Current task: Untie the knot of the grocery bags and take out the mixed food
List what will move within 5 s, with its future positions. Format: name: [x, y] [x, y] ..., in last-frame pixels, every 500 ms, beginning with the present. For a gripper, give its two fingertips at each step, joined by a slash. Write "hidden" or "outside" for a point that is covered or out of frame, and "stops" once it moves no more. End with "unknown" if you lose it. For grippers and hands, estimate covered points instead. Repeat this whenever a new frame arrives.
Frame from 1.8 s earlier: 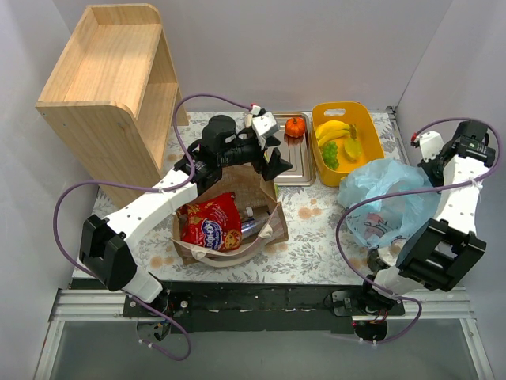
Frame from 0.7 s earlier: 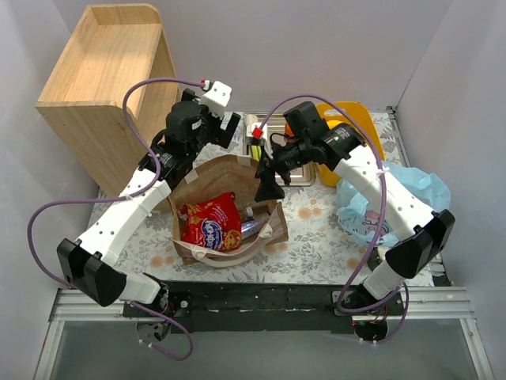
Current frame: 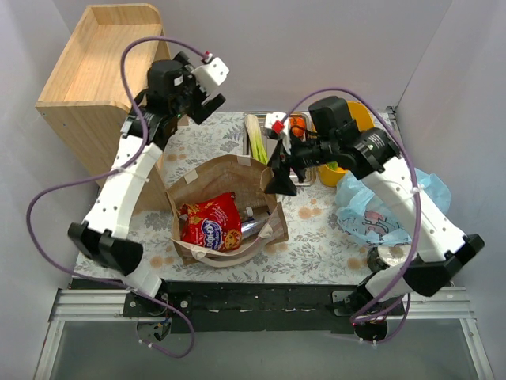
red snack bag: [211, 224] [211, 224] [212, 220] [237, 221] [262, 225] [261, 221] [259, 209] [261, 175] [261, 150] [271, 141] [272, 140]
brown jute tote bag: [228, 211] [228, 211] [230, 209] [254, 210] [279, 212] [279, 212] [279, 211] [280, 208] [281, 196] stops
blue and silver drink can: [251, 228] [251, 228] [255, 223] [280, 223] [304, 226] [303, 226] [302, 225] [298, 226] hidden [299, 219] [299, 219]
clear water bottle with green label: [225, 219] [225, 219] [225, 218] [245, 219] [266, 222] [266, 222] [266, 222] [264, 222] [265, 209] stops
robot's left gripper: [180, 76]/[205, 102] [155, 118]/[189, 129] [184, 133]/[211, 153] [209, 132]/[228, 153] [212, 137]/[231, 156] [204, 140]/[226, 156] [206, 143]/[227, 160] [217, 137]/[234, 159] [229, 129]/[239, 157] [231, 115]/[247, 132] [246, 128]/[253, 148]
robot's right gripper: [264, 191]/[267, 167] [254, 200]/[258, 178] [269, 201]/[269, 200] [324, 202]/[328, 196] [282, 191]/[284, 176] [242, 218]/[243, 201] [241, 213]/[241, 213] [271, 140]/[271, 140] [276, 110]/[276, 110] [273, 105]/[273, 105] [275, 103]/[275, 103]

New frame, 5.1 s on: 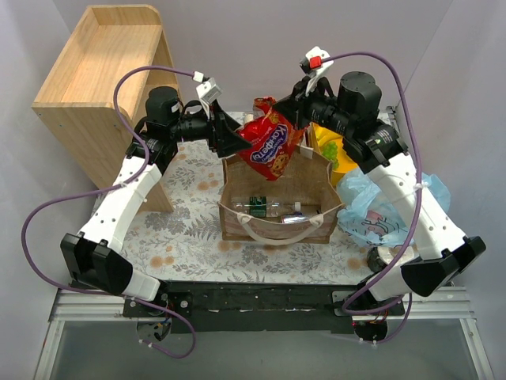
red snack bag: [270, 141] [265, 128] [242, 104] [220, 64] [194, 39] [128, 19] [86, 31] [90, 24] [98, 29] [104, 38] [92, 19]
wooden shelf: [113, 104] [113, 104] [113, 104] [113, 104] [113, 104] [113, 104] [113, 103] [113, 97] [111, 92] stops
robot's left gripper: [245, 130]/[252, 144] [245, 118]/[245, 119] [234, 75]/[234, 76] [210, 27]/[212, 28] outside/[177, 1] outside outside outside outside outside outside
robot's right gripper: [274, 103]/[274, 103] [286, 96]/[289, 95] [320, 86]/[332, 79] [316, 98]/[327, 92] [315, 102]/[326, 96] [314, 104]/[325, 98] [310, 107]/[321, 100] [309, 112]/[319, 106] [309, 114]/[319, 108] [304, 117]/[313, 111] [304, 129]/[314, 123]

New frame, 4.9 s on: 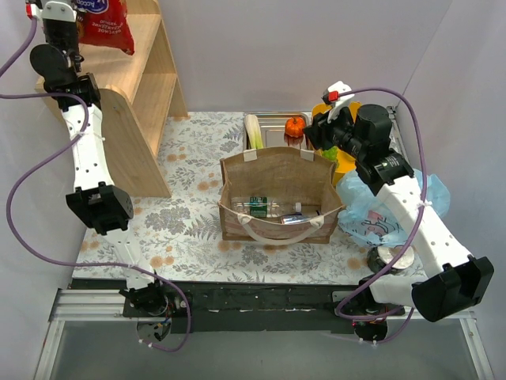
red snack bag: [92, 17] [98, 31] [109, 44] [110, 35] [109, 30] stops
brown jute tote bag: [280, 196] [280, 196] [280, 196] [280, 196] [280, 196] [280, 196] [280, 196] [279, 198] [276, 207] [271, 221] [272, 217]
blue and silver drink can: [299, 219] [299, 219] [299, 219] [299, 219] [299, 219] [299, 219] [299, 219] [298, 221] [296, 221] [285, 209] [287, 211]
clear water bottle with green label: [266, 207] [266, 207] [266, 207] [266, 207] [266, 207] [266, 207] [266, 207] [266, 207] [264, 207] [252, 204] [253, 206]
light blue plastic bag: [391, 204] [391, 204] [391, 204] [391, 204] [391, 204] [391, 204] [391, 204] [391, 205] [384, 206] [378, 210] [379, 208]
robot's left gripper: outside outside outside outside outside [143, 3]/[179, 40] [259, 120]/[269, 137] [256, 145]/[267, 161] [266, 165]/[267, 166] [257, 178]/[257, 180] [261, 175]/[262, 176]
robot's right gripper: [304, 128]/[313, 122] [306, 130]/[316, 124] [305, 133]/[314, 127] [304, 135]/[313, 130] [304, 139]/[313, 133] [302, 132]/[313, 124] [302, 168]/[312, 152] [299, 212]/[303, 196] [296, 240]/[296, 225] [303, 251]/[301, 239] [295, 237]/[294, 225]

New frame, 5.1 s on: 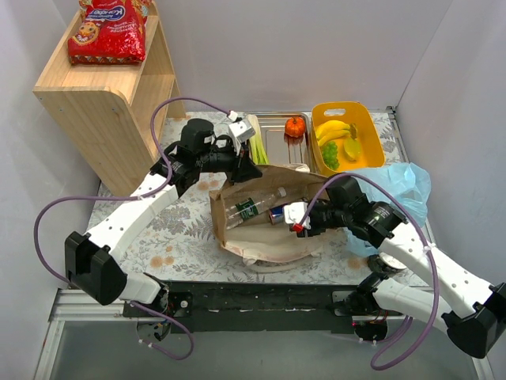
brown jute tote bag: [272, 216] [274, 214] [274, 211] [275, 211] [279, 204] [275, 180] [277, 180] [277, 180] [277, 180] [275, 178] [271, 175]
blue and silver drink can: [288, 211] hidden hidden hidden hidden [265, 193] [206, 128] [172, 134] [162, 119] [166, 128] [177, 148]
clear water bottle with green label: [253, 207] [253, 206] [255, 205] [255, 205] [264, 203] stops
robot's left gripper: [262, 173]/[263, 174] [262, 168]/[262, 169] [262, 165]/[263, 165] [263, 164]/[264, 165] [268, 147]/[269, 148] [258, 80]/[275, 98] outside outside outside/[114, 0] [44, 0]/[109, 10] [70, 24]/[126, 34]
robot's right gripper: [291, 227]/[289, 215] [278, 222]/[275, 213] [289, 219]/[285, 208] [288, 216]/[285, 207] [282, 220]/[280, 208] [273, 200]/[273, 186] [211, 129]/[215, 114] [166, 141]/[173, 130] [161, 121]/[169, 111] [166, 131]/[175, 122] [176, 146]/[184, 139]

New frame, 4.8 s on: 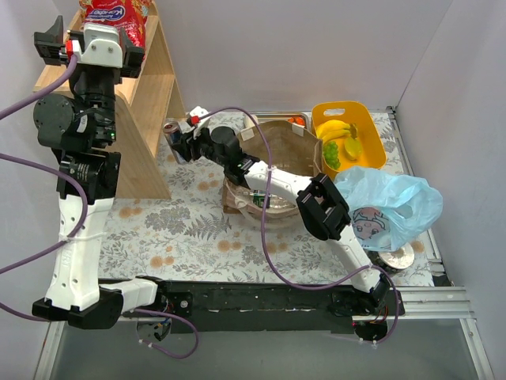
brown jute tote bag: [272, 174] [269, 175] [264, 176] [260, 177] [263, 178] [265, 173] [265, 174] [265, 174] [265, 176] [268, 179] [269, 179]
blue and silver drink can: [176, 142] [179, 159] [173, 167] [168, 171] [171, 175] stops
clear water bottle with green label: [266, 199] hidden [258, 176] [259, 176] [259, 176] hidden hidden hidden [267, 184] [272, 188] [282, 186]
robot's left gripper: [61, 16]/[120, 26] [69, 26]/[125, 35] [82, 46]/[134, 55] [77, 47]/[130, 55] [63, 48]/[120, 55] [114, 63]/[159, 83] [189, 125]/[215, 143] [202, 138]/[223, 152] [203, 131]/[223, 148] [204, 129]/[224, 147] [217, 120]/[233, 135]
robot's right gripper: [175, 143]/[183, 136] [176, 156]/[184, 149] [173, 168]/[179, 160] [165, 174]/[171, 165] [168, 179]/[176, 165] [184, 175]/[194, 154] [232, 168]/[238, 150] [248, 195]/[251, 181] [253, 181]/[258, 164] [261, 192]/[263, 183] [272, 187]/[271, 177]

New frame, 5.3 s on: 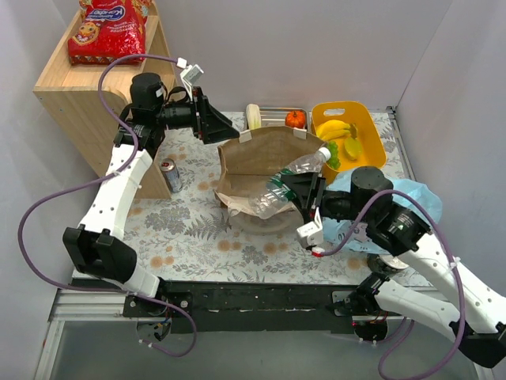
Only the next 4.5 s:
brown jute tote bag: [270, 179] [270, 179] [270, 179] [270, 179] [264, 172] [258, 170] [252, 175] [253, 174] [271, 186] [281, 192]
clear water bottle with green label: [288, 184] [259, 170] [254, 170] [251, 166] [236, 126] [219, 91] [206, 60] [199, 98] [187, 118] [182, 131]
robot's left gripper: [232, 123]/[239, 133] [259, 132]/[259, 142] [266, 140]/[267, 148] [268, 144]/[268, 145] [232, 90]/[237, 93] [211, 70]/[217, 70] [193, 35]/[201, 36] [185, 80]/[191, 80] [181, 107]/[187, 107] [176, 123]/[182, 123]
robot's right gripper: [281, 187]/[279, 178] [254, 175]/[251, 170] [247, 175]/[245, 171] [253, 186]/[247, 176] [281, 189]/[281, 169] [286, 185]/[288, 159] [280, 196]/[280, 166] [270, 199]/[268, 192] [303, 202]/[303, 202] [312, 202]/[312, 202]

